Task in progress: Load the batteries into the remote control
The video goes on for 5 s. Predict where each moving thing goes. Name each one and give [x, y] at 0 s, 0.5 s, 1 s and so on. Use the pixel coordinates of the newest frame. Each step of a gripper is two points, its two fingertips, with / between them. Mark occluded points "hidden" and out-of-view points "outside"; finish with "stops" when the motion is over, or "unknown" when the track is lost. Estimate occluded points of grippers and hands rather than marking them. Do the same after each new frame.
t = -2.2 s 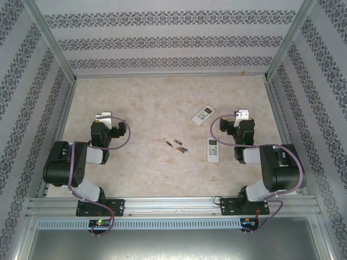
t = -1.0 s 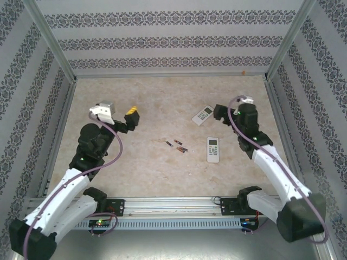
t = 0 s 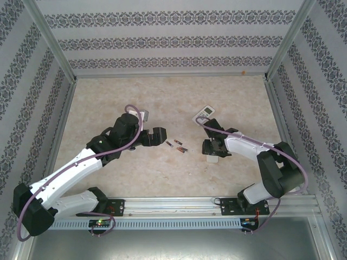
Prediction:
white remote control: [213, 150] [195, 145] [178, 141] [172, 139] [171, 129] [173, 114] [167, 111] [164, 109] [162, 109] stops
robot's left gripper: [148, 133]/[165, 133] [166, 128]/[179, 123] [176, 129]/[178, 128] [160, 130]/[162, 128] [157, 128]/[158, 125] [146, 110]/[159, 107] [162, 97]/[161, 92] [162, 94]/[162, 94] [157, 94]/[158, 94] [155, 94]/[155, 94] [155, 95]/[155, 94]
robot's right gripper: [207, 151]/[216, 152] [186, 139]/[194, 139] [176, 143]/[184, 141] [171, 152]/[181, 137] [171, 140]/[173, 138] [181, 116]/[183, 115] [173, 112]/[174, 112] [173, 111]/[175, 113] [167, 114]/[171, 116] stops

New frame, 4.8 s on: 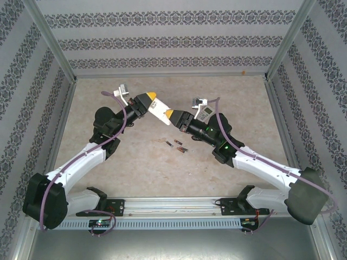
white remote control: [160, 110] [161, 113] [159, 108] [159, 108] [159, 108] [157, 110] [154, 114] [152, 117] [154, 118] [156, 118] [158, 120]
white battery cover: [169, 118] [170, 121] [168, 115] [168, 115] [168, 115] [169, 133] [172, 163] [173, 186] stops
robot's left gripper: [155, 95]/[155, 94] [155, 97]/[156, 96] [151, 93]/[151, 92] [150, 93]/[151, 92] [150, 93]/[151, 92] [148, 93]/[148, 92] [139, 94]/[140, 92] [151, 108]/[152, 107] [156, 110]/[158, 110] [133, 112]/[146, 110] [120, 122]/[140, 123]
robot's right gripper: [167, 112]/[169, 114] [170, 116]/[170, 117] [174, 118]/[174, 118] [173, 117]/[176, 119] [169, 115]/[171, 116] [170, 116]/[170, 116] [185, 117]/[186, 117] [164, 136]/[178, 121] [157, 132]/[163, 121] [165, 124]/[171, 114] [163, 129]/[162, 120]

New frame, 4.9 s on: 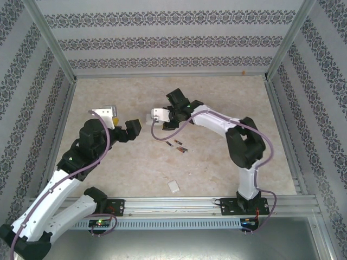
white remote control: [158, 119] [157, 122] [156, 126] [156, 129] stops
robot's left gripper: [119, 120]/[138, 120] [122, 126]/[141, 127] [124, 128]/[142, 126] [126, 130]/[144, 128] [126, 131]/[144, 128] [127, 131]/[144, 128] [127, 131]/[144, 128] [129, 134]/[146, 130] [135, 132]/[145, 128] [139, 132]/[147, 130] [142, 131]/[149, 129]
robot's right gripper: [163, 126]/[163, 116] [159, 133]/[157, 123] [162, 123]/[167, 115] [164, 142]/[170, 139] [169, 142]/[170, 141] [167, 125]/[168, 125] [163, 127]/[165, 127] [161, 127]/[165, 128] [162, 127]/[165, 127] stops

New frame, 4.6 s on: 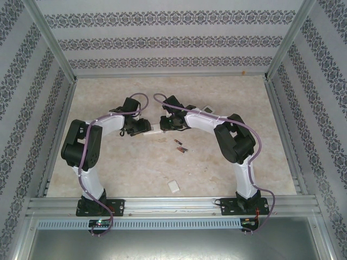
robot's right gripper: [163, 126]/[167, 126] [164, 128]/[166, 128] [163, 126]/[166, 126] [164, 127]/[168, 127] [163, 130]/[166, 130] [163, 129]/[165, 129] [162, 129]/[166, 128] [163, 127]/[166, 126] [163, 127]/[165, 127] [173, 131]/[181, 128] [177, 142]/[182, 139]

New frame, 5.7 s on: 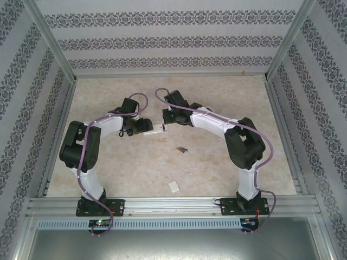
robot's right gripper: [167, 116]/[168, 116] [165, 122]/[166, 121] [163, 125]/[166, 124] [163, 120]/[167, 120] [164, 122]/[166, 122] [164, 124]/[166, 124] [165, 127]/[169, 126] [166, 122]/[169, 122] [166, 126]/[169, 126] [166, 128]/[167, 127] [166, 129]/[168, 129]

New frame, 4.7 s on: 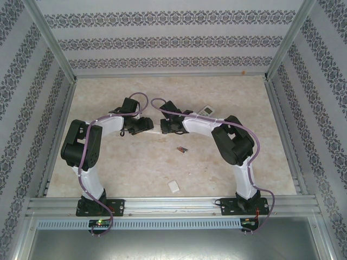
white battery cover: [173, 186] [173, 186] [173, 186] [173, 186] [173, 186] [173, 186] hidden hidden hidden [171, 171] hidden
robot's left gripper: [142, 130]/[151, 127] [142, 131]/[151, 128] [139, 130]/[151, 127] [132, 124]/[146, 121] [126, 127]/[142, 125] stops
robot's right gripper: [166, 128]/[167, 128] [166, 129]/[167, 129] [163, 121]/[168, 121] [164, 128]/[167, 127] [168, 138]/[180, 135] [168, 187]/[185, 181] [175, 187]/[182, 184] [168, 177]/[168, 170] [171, 172]/[172, 158] [160, 167]/[179, 160] [162, 174]/[175, 170]

